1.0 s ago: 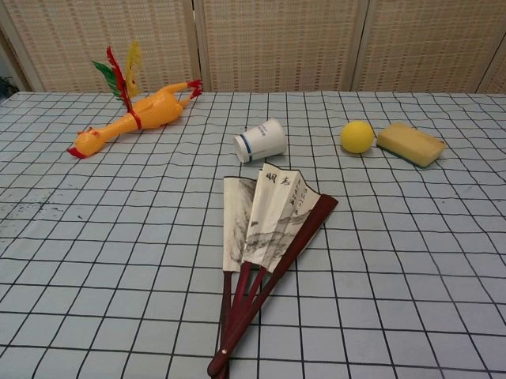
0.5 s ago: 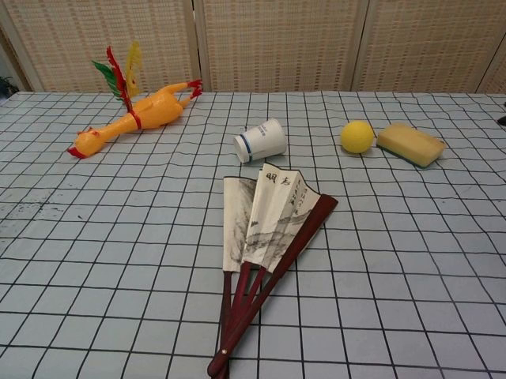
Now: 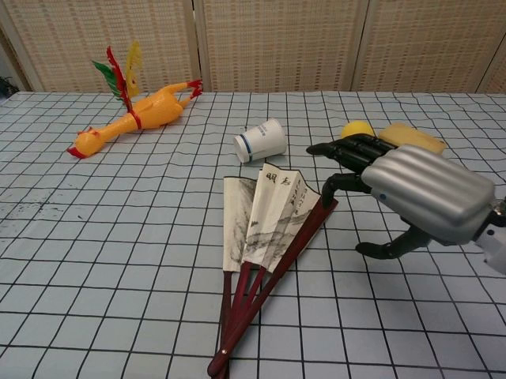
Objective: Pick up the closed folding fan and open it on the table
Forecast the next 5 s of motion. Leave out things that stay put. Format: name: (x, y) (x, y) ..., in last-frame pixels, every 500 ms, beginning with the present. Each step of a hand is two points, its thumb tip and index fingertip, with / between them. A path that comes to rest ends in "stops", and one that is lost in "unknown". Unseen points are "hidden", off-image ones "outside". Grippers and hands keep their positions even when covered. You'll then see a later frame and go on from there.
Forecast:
paper folding fan: (265, 245) (265, 245) (262, 244) (249, 232) (203, 192) (134, 141) (113, 111) (113, 109) (110, 115) (112, 114) (116, 116)
left robot hand: outside outside outside outside outside (14, 215)/(27, 175) (87, 204)/(92, 177) (91, 187)/(92, 169) (98, 174)/(94, 160) (100, 171)/(94, 157) (98, 158)/(81, 154)
right robot hand: (357, 248)/(326, 208) (311, 261)/(287, 231) (296, 257)/(280, 240) (278, 230)/(273, 222) (243, 179)/(241, 171) (193, 123)/(193, 112) (148, 93)/(150, 80) (147, 89)/(150, 76) (145, 96)/(148, 82) (156, 95)/(159, 81) (150, 91)/(155, 77)

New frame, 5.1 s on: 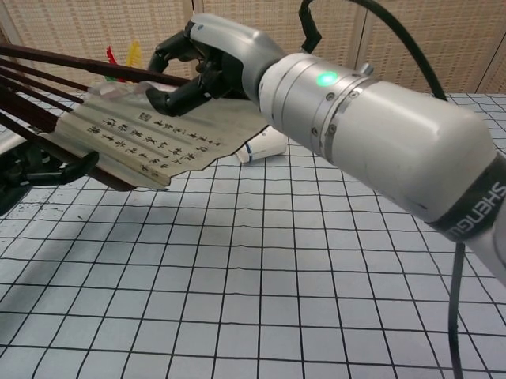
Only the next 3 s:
paper folding fan: (117, 117) (136, 96) (171, 77) (212, 90) (241, 129) (275, 193) (293, 228)
left robot hand: (97, 155)/(77, 153) (76, 152)/(53, 142) (52, 140)/(38, 126) (41, 142)/(42, 127) (39, 163)/(46, 151) (46, 213)/(39, 189) (23, 214)/(24, 182)
right robot hand: (148, 90)/(153, 76) (192, 61)/(195, 46) (261, 35)/(261, 22) (324, 57)/(322, 45) (378, 113)/(366, 95) (414, 205)/(368, 153) (474, 237)/(425, 186)

